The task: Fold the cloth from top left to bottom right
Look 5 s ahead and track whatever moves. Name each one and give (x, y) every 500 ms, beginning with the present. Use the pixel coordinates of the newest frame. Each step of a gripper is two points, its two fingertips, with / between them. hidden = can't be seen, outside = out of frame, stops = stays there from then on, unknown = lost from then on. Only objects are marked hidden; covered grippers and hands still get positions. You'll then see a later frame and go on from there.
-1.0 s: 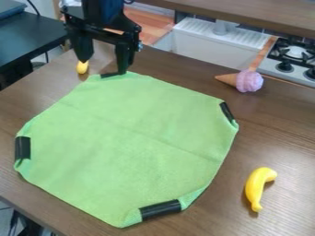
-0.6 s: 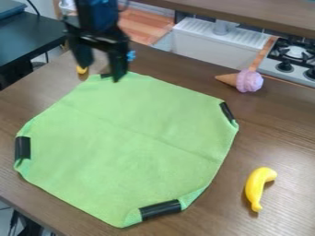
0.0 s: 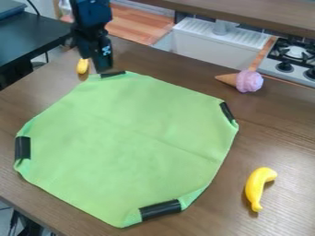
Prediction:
green cloth with black taped corners: (125, 141) (125, 141) (125, 141) (125, 141) (125, 141) (125, 141) (125, 140) (126, 151) (129, 159) (133, 163) (135, 166)
black robot gripper: (86, 59)/(102, 72) (101, 57)/(115, 74) (108, 54)/(122, 69) (108, 61)/(121, 76) (110, 73)/(120, 85) (113, 79)/(118, 84) (114, 76)/(117, 79) (133, 102)/(136, 104) (145, 144)/(148, 147) (164, 172)/(167, 175) (176, 188)/(179, 192)

